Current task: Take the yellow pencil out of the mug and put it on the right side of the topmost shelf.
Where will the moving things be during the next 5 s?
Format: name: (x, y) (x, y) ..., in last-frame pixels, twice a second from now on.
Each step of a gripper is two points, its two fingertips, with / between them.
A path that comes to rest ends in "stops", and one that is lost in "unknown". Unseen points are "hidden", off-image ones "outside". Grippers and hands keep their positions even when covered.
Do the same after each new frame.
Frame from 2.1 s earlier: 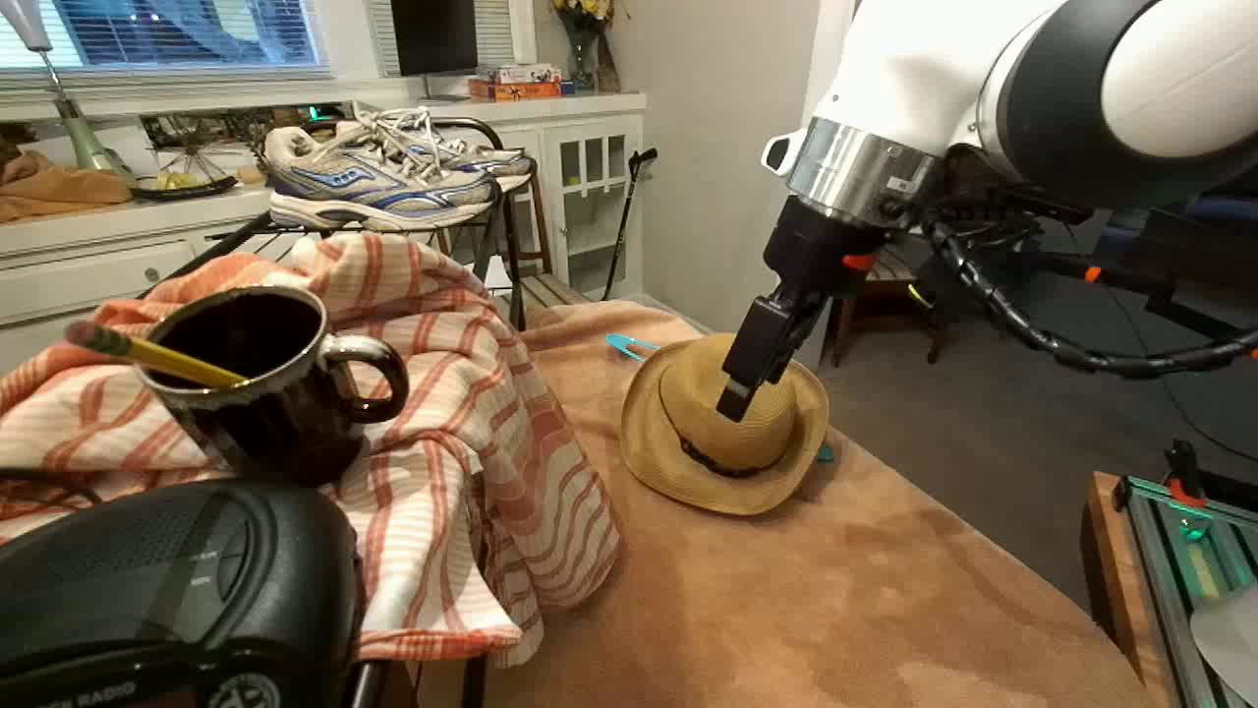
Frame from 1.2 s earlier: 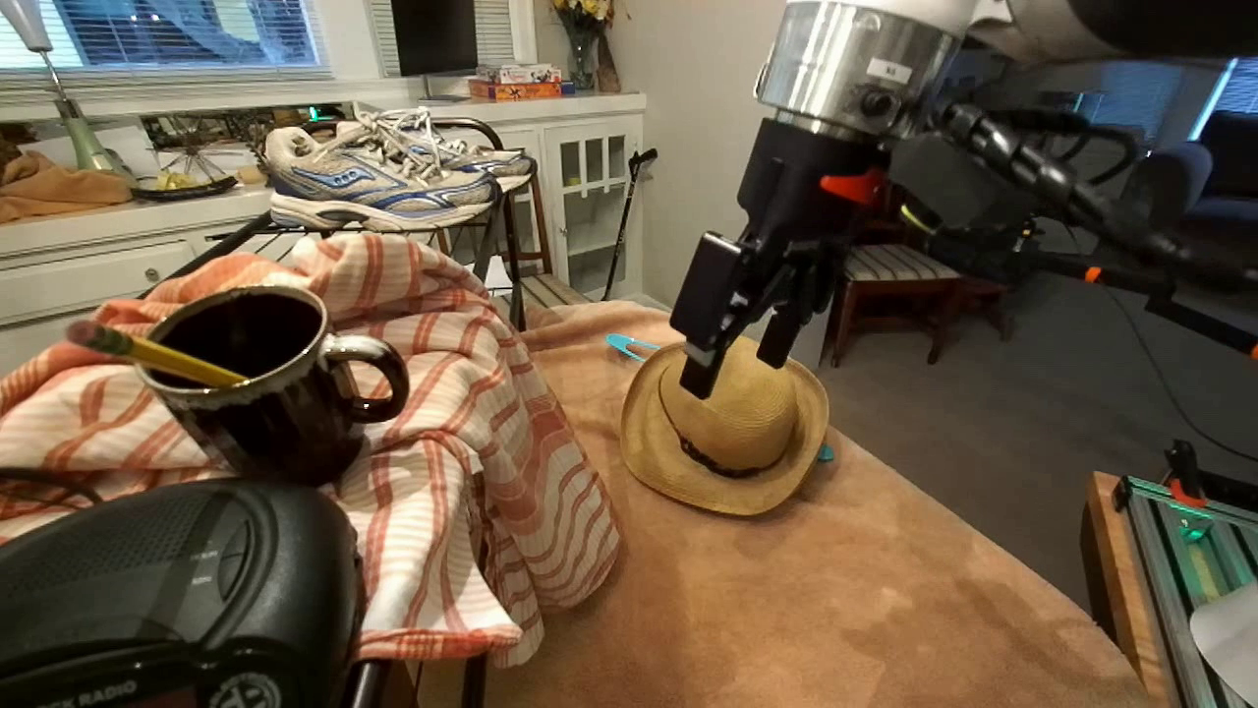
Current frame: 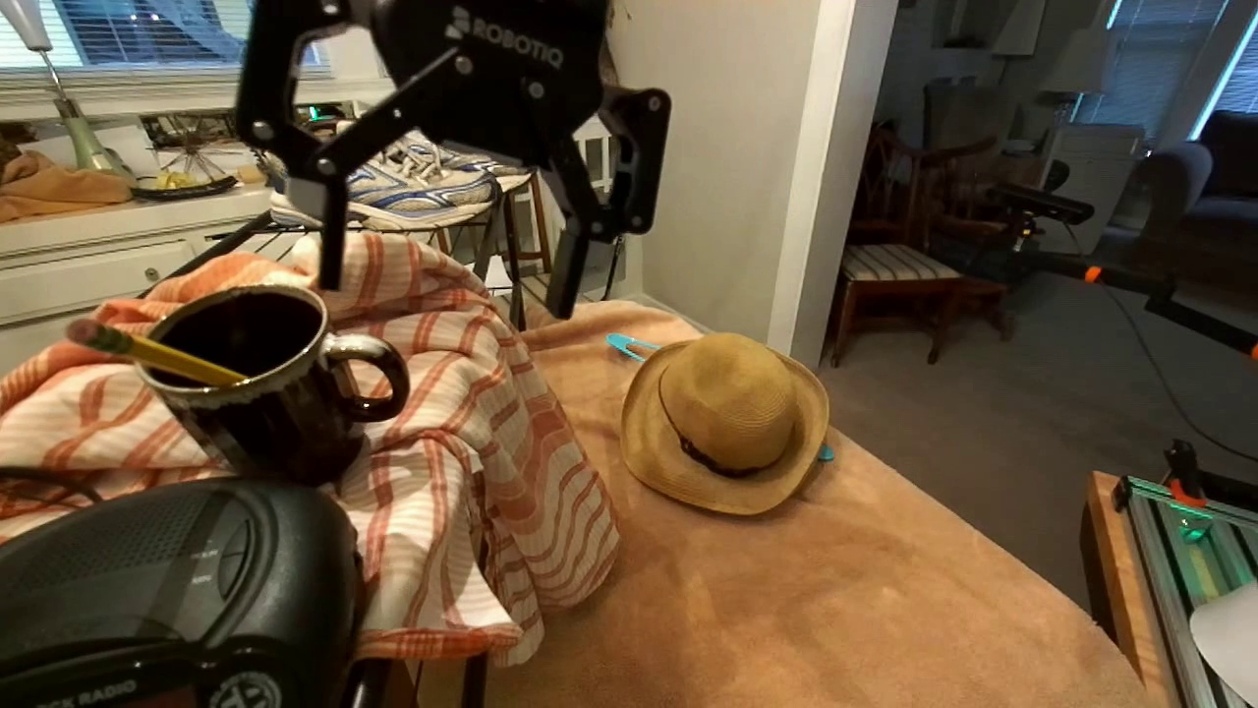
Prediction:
yellow pencil: (185, 366) (185, 366) (185, 366) (185, 366) (185, 366) (185, 366) (179, 366) (167, 367) (150, 369) (100, 376) (77, 351)
dark brown mug: (267, 384) (267, 384) (267, 384) (267, 384) (267, 384) (267, 384) (267, 384) (267, 384) (258, 383) (197, 377) (179, 375)
gripper: (551, 310)/(349, 286) (405, 292)/(119, 235) (347, 285)/(31, 216) (345, 279)/outside (384, 259)/(16, 198) (345, 332)/(68, 309) (273, 348)/(45, 330) (189, 365)/(44, 355) (136, 358)/(40, 349) (81, 347)/(36, 343) (59, 317)/(14, 311)

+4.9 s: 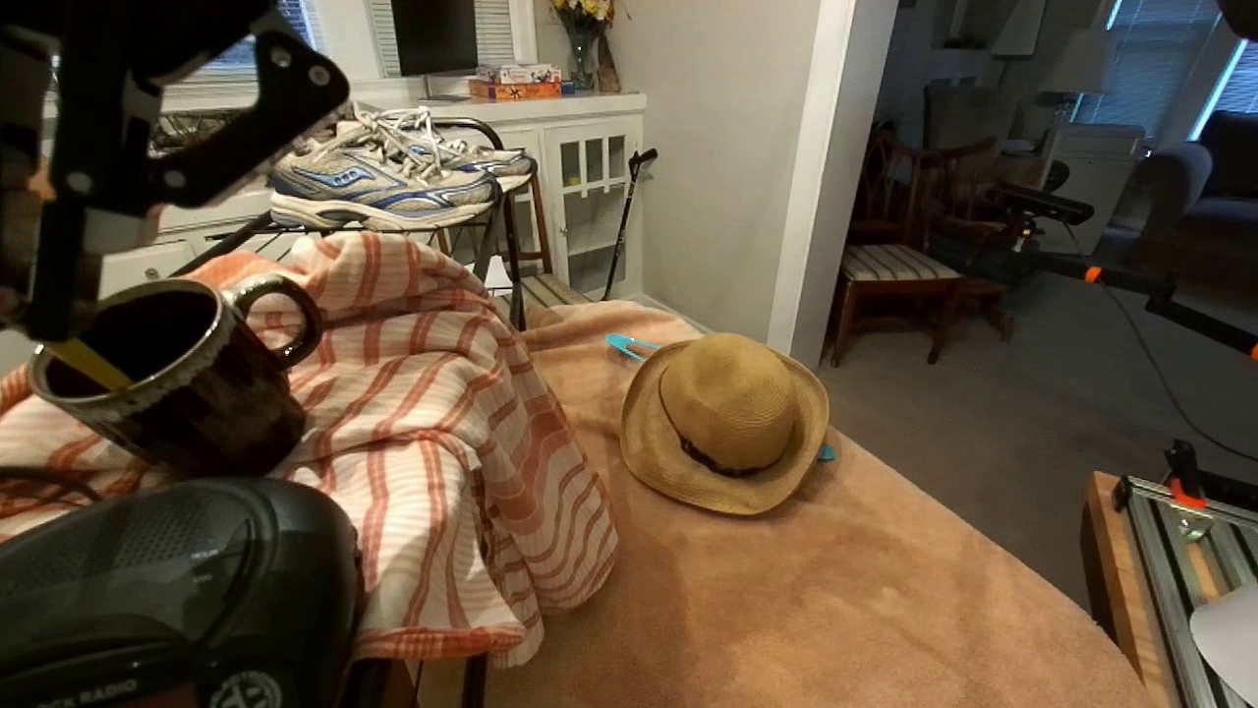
yellow pencil: (85, 362) (57, 321) (22, 288) (3, 235) (2, 154) (100, 64) (279, 39) (388, 91) (379, 126) (379, 142) (378, 159)
dark brown mug: (179, 376) (179, 374) (180, 374) (200, 375) (214, 376) stops
gripper: (69, 330)/(24, 325) (31, 279)/outside outside outside outside outside (329, 19)/(305, 8) (453, 95)/(439, 92) (460, 130)/(451, 131) (467, 145)/(462, 149) (449, 157)/(445, 163)

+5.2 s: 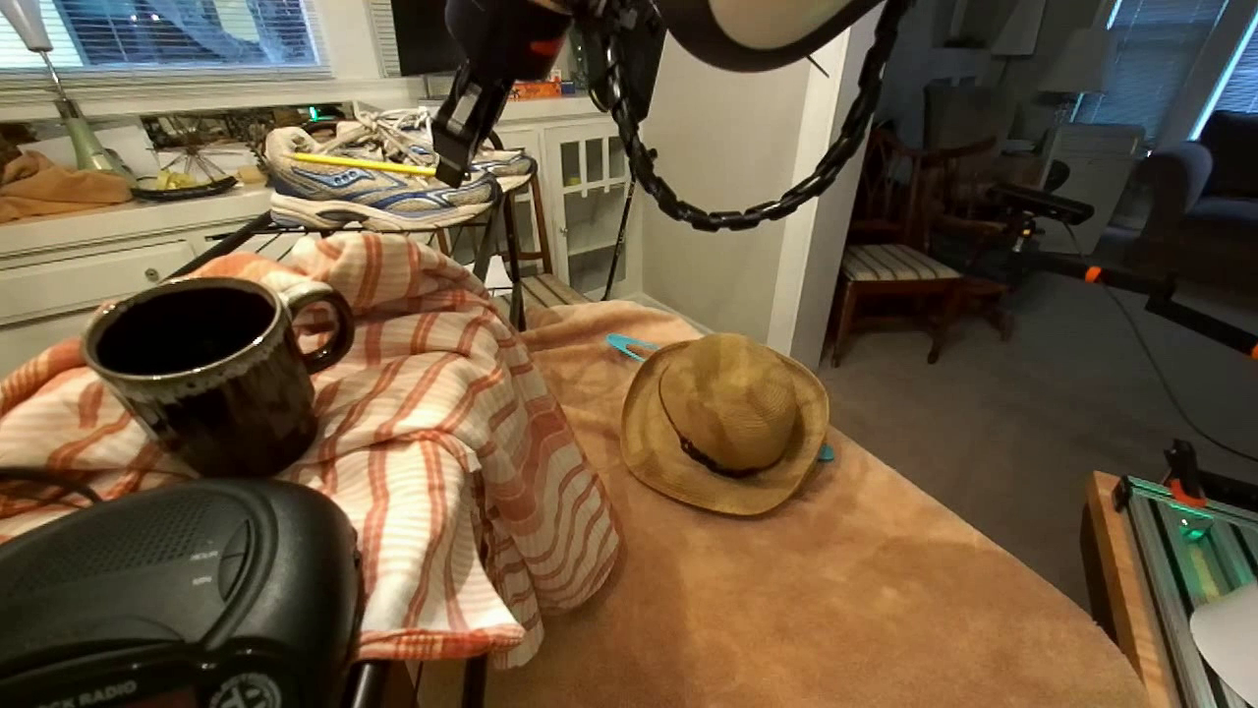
yellow pencil: (377, 165) (380, 184) (382, 203) hidden hidden hidden hidden hidden hidden hidden hidden
gripper: (451, 172)/(448, 178) (455, 195)/(452, 201) (456, 200)/(453, 206) (451, 227)/(449, 233) (452, 235)/(451, 241) (449, 247)/(448, 253) (451, 259)/(450, 265) (448, 240)/(445, 266) (452, 169)/(434, 221) (551, 118)/(523, 157) (625, 86)/(596, 98)

